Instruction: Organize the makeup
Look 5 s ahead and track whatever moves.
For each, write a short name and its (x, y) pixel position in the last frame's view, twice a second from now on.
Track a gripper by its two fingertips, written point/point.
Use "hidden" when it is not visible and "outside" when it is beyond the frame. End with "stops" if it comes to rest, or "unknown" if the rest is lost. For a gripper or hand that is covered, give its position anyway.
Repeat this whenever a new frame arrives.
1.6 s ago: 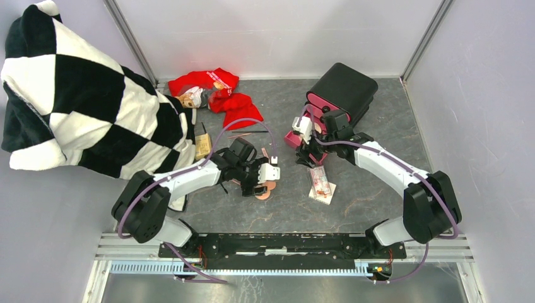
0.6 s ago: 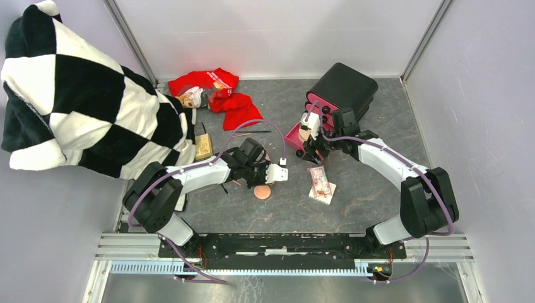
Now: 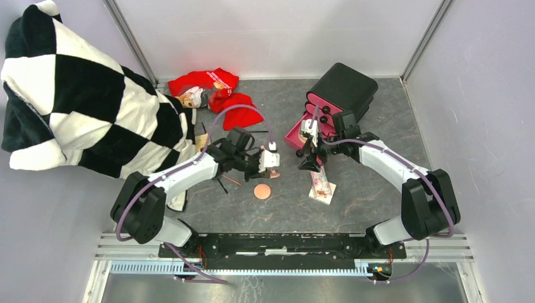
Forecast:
peach round makeup puff: (273, 173) (276, 172) (280, 170) (296, 156) (316, 138) (319, 142) (320, 143) (321, 144) (322, 145) hidden hidden
robot's left gripper: (269, 176)/(269, 176) (277, 168)/(277, 168) (279, 170)/(279, 170) (275, 155)/(274, 176) (269, 149)/(271, 171) (265, 151)/(269, 173) (264, 151)/(268, 173) (255, 147)/(262, 169) (235, 153)/(243, 174) (252, 172)/(255, 192) (261, 179)/(262, 195)
robot's right gripper: (298, 167)/(300, 151) (294, 172)/(294, 155) (287, 171)/(287, 169) (299, 154)/(299, 154) (324, 139)/(324, 139) (326, 144)/(326, 144) (324, 146)/(328, 141) (321, 141)/(327, 133) (306, 150)/(311, 138) (303, 158)/(306, 147) (304, 157)/(308, 146)

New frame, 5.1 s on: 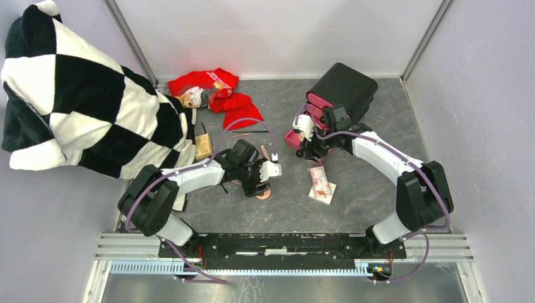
peach round makeup puff: (262, 192) (262, 188) (267, 176) (280, 165) (287, 161) (288, 159) (312, 142) (316, 141) (319, 142) (322, 143) hidden
robot's left gripper: (262, 179)/(263, 194) (263, 187)/(263, 192) (265, 179)/(265, 179) (284, 164)/(284, 164) (288, 161)/(288, 161) (286, 158)/(289, 166) (274, 145)/(283, 168) (269, 145)/(278, 168) (265, 146)/(274, 169) (248, 147)/(259, 169) (216, 156)/(229, 172)
robot's right gripper: (305, 157)/(308, 146) (305, 157)/(309, 146) (301, 159)/(304, 147) (293, 169)/(293, 154) (289, 170)/(289, 161) (290, 164)/(290, 164) (316, 146)/(316, 146) (325, 146)/(325, 146) (324, 148)/(328, 143) (321, 144)/(329, 134) (315, 148)/(321, 137)

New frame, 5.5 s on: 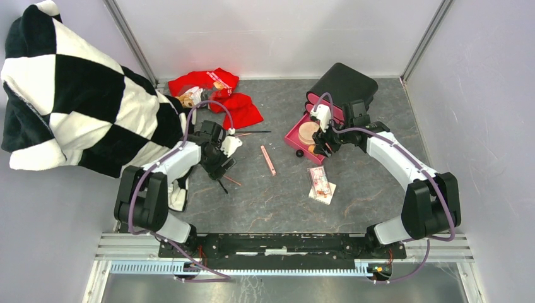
dark green round makeup puff: (215, 173) (215, 173) (215, 172) (216, 166) (234, 161) (260, 156) (276, 153) (288, 147) (302, 142) (314, 141) (319, 140)
robot's left gripper: (209, 165)/(220, 177) (208, 170)/(217, 178) (212, 172)/(217, 177) (212, 171)/(216, 174) (223, 161)/(226, 165) (262, 158)/(265, 164) (273, 152)/(276, 158) (271, 150)/(276, 161) (266, 145)/(274, 165) stops
robot's right gripper: (314, 151)/(320, 140) (314, 151)/(319, 140) (313, 152)/(319, 142) (313, 152)/(319, 142) (307, 156)/(311, 146) (284, 164)/(284, 153) (276, 161)/(276, 154) (276, 159)/(276, 159) (302, 147)/(302, 147) (319, 146)/(319, 146) (324, 143)/(324, 142)

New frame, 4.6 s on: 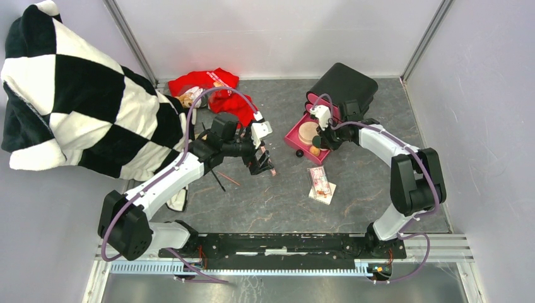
robot's left gripper: (265, 145)/(274, 166) (265, 145)/(273, 166) (265, 145)/(273, 166) (265, 146)/(273, 166) (265, 145)/(273, 166) (264, 144)/(272, 165) (263, 143)/(272, 164) (262, 140)/(273, 160) (279, 151)/(290, 164) (293, 151)/(303, 159) (302, 152)/(307, 155)
robot's right gripper: (321, 146)/(321, 146) (323, 143)/(325, 141) (324, 143)/(328, 138) (322, 141)/(327, 135) (310, 138)/(314, 132) (316, 140)/(318, 136) (320, 140)/(323, 135) (319, 140)/(323, 133) (332, 146)/(338, 140) (339, 148)/(345, 142) (344, 147)/(350, 142)

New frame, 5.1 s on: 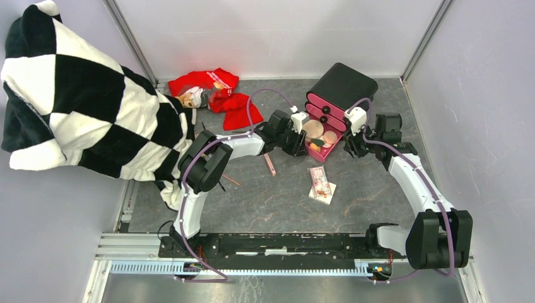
peach round makeup puff: (325, 141) (330, 137) (333, 135) (335, 132) hidden hidden hidden hidden hidden hidden hidden
dark green round makeup puff: (318, 142) (323, 137) (326, 134) (329, 131) hidden hidden hidden hidden hidden hidden hidden
pink drawer with black knob: (317, 136) (322, 132) (325, 130) (328, 127) (329, 126) (330, 125) (331, 123) (332, 122) (334, 121) stops
robot's left gripper: (303, 151)/(308, 154) (308, 146)/(313, 148) (311, 144)/(316, 146) (312, 135)/(322, 137) (314, 132)/(327, 134) (294, 143)/(305, 146) (276, 142)/(286, 153) (269, 141)/(280, 154) (267, 139)/(278, 152) stops
robot's right gripper: (344, 147)/(350, 142) (344, 147)/(351, 142) (345, 147)/(351, 141) (345, 146)/(352, 140) (348, 145)/(355, 140) (334, 151)/(339, 145) (319, 147)/(323, 142) (324, 140)/(327, 135) (330, 140)/(333, 134) (330, 137)/(334, 131) (329, 135)/(334, 128)

